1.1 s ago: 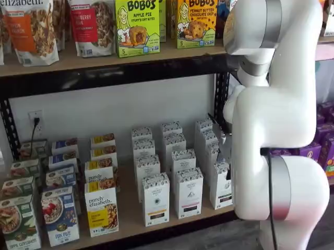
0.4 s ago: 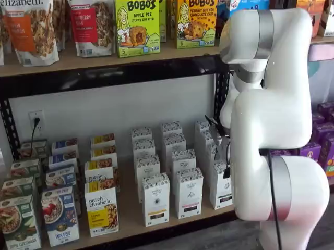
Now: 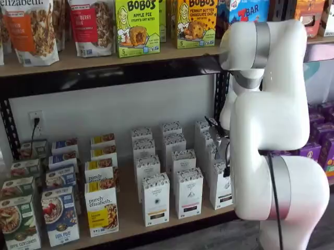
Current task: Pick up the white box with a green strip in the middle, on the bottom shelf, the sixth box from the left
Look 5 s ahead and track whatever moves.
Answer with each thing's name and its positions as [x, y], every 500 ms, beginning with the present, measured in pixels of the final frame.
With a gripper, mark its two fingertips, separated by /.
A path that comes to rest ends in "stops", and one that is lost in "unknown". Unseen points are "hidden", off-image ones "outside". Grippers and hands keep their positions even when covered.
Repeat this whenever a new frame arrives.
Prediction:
white box with green strip: [223, 185] [223, 185] [223, 185] [223, 185] [223, 185] [223, 185] [223, 186] [224, 190] [225, 194] [223, 193] [222, 193]
robot gripper: [226, 177]/[220, 164] [226, 179]/[220, 166] [227, 182]/[221, 169] [227, 183]/[221, 169] [227, 183]/[221, 171] [226, 182]/[221, 172] [226, 182]/[222, 174] [226, 186]/[222, 177] [227, 190]/[223, 181] [225, 188]/[221, 179] [224, 187]/[220, 178]

